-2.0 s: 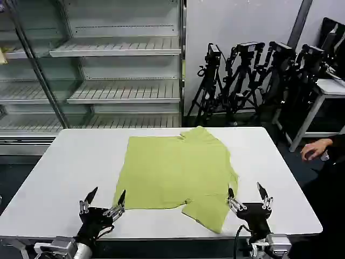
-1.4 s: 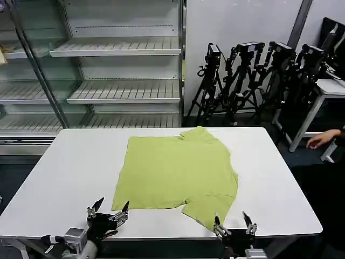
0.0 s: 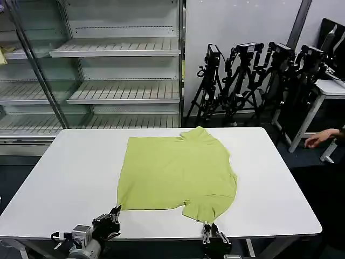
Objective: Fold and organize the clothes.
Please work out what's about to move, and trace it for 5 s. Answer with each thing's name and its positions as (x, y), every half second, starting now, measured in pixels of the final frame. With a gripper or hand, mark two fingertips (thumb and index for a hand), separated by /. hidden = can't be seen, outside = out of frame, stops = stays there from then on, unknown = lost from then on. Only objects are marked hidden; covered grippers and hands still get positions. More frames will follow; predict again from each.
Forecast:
lime green T-shirt: (180, 174) (179, 178) (178, 180) (179, 173) (178, 169) (178, 169) (177, 168) (177, 168) (177, 168) (177, 168) (179, 176)
human hand on the left: (311, 147)/(305, 146) (305, 154)/(299, 152) (305, 155)/(298, 154) (310, 147)/(305, 147) (322, 142)/(317, 141) (317, 139)/(311, 138) (311, 135)/(305, 136) (315, 128)/(309, 129) (318, 129)/(312, 131) (324, 129)/(318, 129) (330, 129)/(324, 128)
human hand on the right: outside outside outside outside outside outside (323, 172)/(321, 177) (325, 174)/(322, 179) (323, 168)/(320, 172) (334, 167)/(330, 172) (330, 164)/(326, 168)
robot's left gripper: (120, 207)/(120, 207) (116, 204)/(117, 204) (115, 197)/(116, 197) (120, 187)/(120, 187) (120, 178)/(121, 178) (124, 176)/(124, 176) (114, 178)/(132, 178) (113, 186)/(131, 186) (122, 189)/(123, 189) (124, 193)/(125, 193) (122, 198)/(122, 198)
robot's right gripper: (206, 227)/(206, 227) (216, 224)/(216, 224) (227, 205)/(227, 205) (223, 182)/(223, 182) (216, 169)/(216, 169) (212, 162)/(212, 162) (201, 163)/(219, 161) (214, 172)/(232, 170) (227, 184)/(227, 184) (227, 189)/(227, 189) (234, 197)/(234, 197)

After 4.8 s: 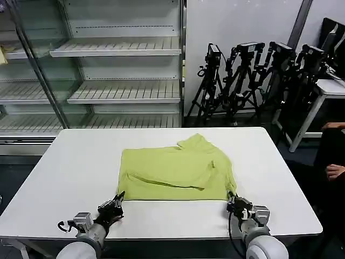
lime green T-shirt: (178, 172) (181, 183) (181, 192) (181, 192) (181, 192) (181, 192) (180, 192) (179, 191) (178, 190) (177, 192) (177, 195)
human hand on the left: (327, 128)/(322, 128) (333, 129)/(327, 127) (328, 130)/(322, 129) (322, 131)/(316, 131) (315, 131)/(309, 132) (308, 132)/(302, 133) (312, 130)/(305, 131) (314, 129)/(308, 130) stops
human hand on the right: (330, 165)/(326, 169) (329, 162)/(326, 166) (327, 161)/(323, 165) (330, 167)/(326, 171) (332, 172)/(329, 176) (335, 178)/(332, 182) (333, 176)/(329, 180) (331, 174)/(326, 178) (332, 173)/(328, 177) (335, 169)/(330, 173) (337, 165)/(333, 169)
robot's left gripper: (123, 195)/(124, 195) (110, 208)/(129, 207) (101, 212)/(122, 212) (105, 187)/(124, 187) (113, 164)/(130, 164) (117, 159)/(133, 159) (128, 163)/(128, 163) (129, 165)/(129, 165) (125, 156)/(126, 156) (123, 160)/(123, 160) (124, 170)/(125, 170)
robot's right gripper: (230, 193)/(230, 193) (228, 203)/(249, 202) (238, 190)/(261, 189) (225, 163)/(244, 162) (208, 147)/(225, 147) (197, 144)/(211, 143) (200, 147)/(200, 147) (199, 144)/(199, 144) (203, 134)/(203, 134) (216, 141)/(216, 141) (229, 159)/(229, 159)

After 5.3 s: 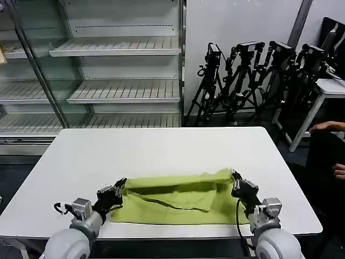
lime green T-shirt: (179, 199) (181, 201) (181, 201) (181, 201) (181, 201) (173, 201) (144, 198) (146, 197) (160, 197) (165, 197) (165, 197)
human hand on the left: (316, 129)/(309, 131) (316, 129)/(310, 131) (316, 129)/(310, 131) (316, 129)/(310, 131) (316, 129)/(309, 132) (315, 129)/(309, 131) (314, 129)/(308, 129) (313, 130)/(307, 131) (309, 131)/(303, 133) (301, 134)/(296, 135) (295, 136)/(291, 137)
human hand on the right: (337, 165)/(333, 168) (334, 166)/(329, 171) (335, 165)/(331, 169) (334, 165)/(330, 169) (335, 165)/(331, 168) (336, 167)/(332, 170) (337, 169)/(332, 172) (338, 173)/(334, 177) (340, 177)/(337, 182) (343, 181)/(340, 186) outside
robot's left gripper: (126, 181)/(126, 181) (114, 187)/(133, 192) (114, 196)/(133, 198) (129, 196)/(130, 196) (130, 196)/(131, 196) (121, 197)/(122, 196) (83, 184)/(84, 183) (104, 177)/(104, 176) (148, 177)/(148, 177) (166, 184)/(180, 177) (163, 181)/(177, 174)
robot's right gripper: (231, 174)/(231, 174) (224, 185)/(244, 184) (230, 189)/(251, 188) (233, 191)/(255, 191) (236, 192)/(258, 192) (235, 191)/(256, 191) (237, 191)/(259, 192) (241, 197)/(263, 198) (245, 199)/(268, 200) (247, 200)/(270, 202) (244, 199)/(267, 201)

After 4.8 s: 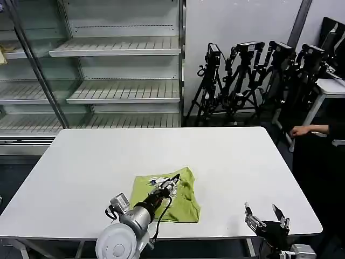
lime green T-shirt: (165, 197) (165, 197) (165, 197) (165, 197) (163, 197) (159, 195) (142, 190) (67, 164) (91, 176) (124, 177) (153, 175)
human hand on the left: (295, 135)/(291, 136) (295, 137)/(291, 139) (298, 137)/(294, 140) (308, 134)/(302, 136) (313, 133)/(307, 134) (313, 132)/(307, 134) (314, 133)/(308, 134) (302, 139)/(297, 138) (305, 165)/(297, 163) (303, 175)/(296, 171) (295, 165)/(285, 160)
human hand on the right: outside (344, 189)/(342, 194) (341, 185)/(338, 189) (333, 176)/(330, 180) (330, 171)/(327, 176) (330, 171)/(327, 175) (333, 173)/(330, 178) outside outside outside (342, 187)/(340, 192)
robot's left gripper: (167, 181)/(181, 174) (142, 182)/(157, 176) (124, 193)/(140, 187) (132, 194)/(146, 188) (146, 191)/(147, 191) (146, 187)/(147, 187) (127, 180)/(127, 180) (56, 146)/(57, 147) (95, 165)/(96, 165) (144, 169)/(145, 169) (171, 161)/(188, 169)
robot's right gripper: (245, 199)/(268, 201) (241, 199)/(264, 200) (242, 199)/(265, 201) (245, 200)/(268, 201) (246, 201)/(270, 203) (248, 202)/(272, 204) (248, 199)/(271, 201) (241, 194)/(264, 195) stops

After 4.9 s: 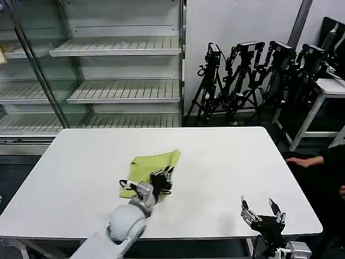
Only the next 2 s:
lime green T-shirt: (149, 175) (168, 176) stops
human hand on the left: (296, 164)/(286, 160) (291, 168)/(285, 161) (292, 172)/(286, 165) (296, 178)/(289, 170) (297, 181)/(291, 173)
robot's left gripper: (168, 164)/(177, 168) (180, 155)/(198, 161) (139, 157)/(157, 161) (98, 170)/(120, 172) (90, 176)/(113, 179)
robot's right gripper: (242, 193)/(265, 195) (243, 188)/(267, 189) (237, 182)/(261, 181) (228, 179)/(252, 176) (225, 176)/(250, 174)

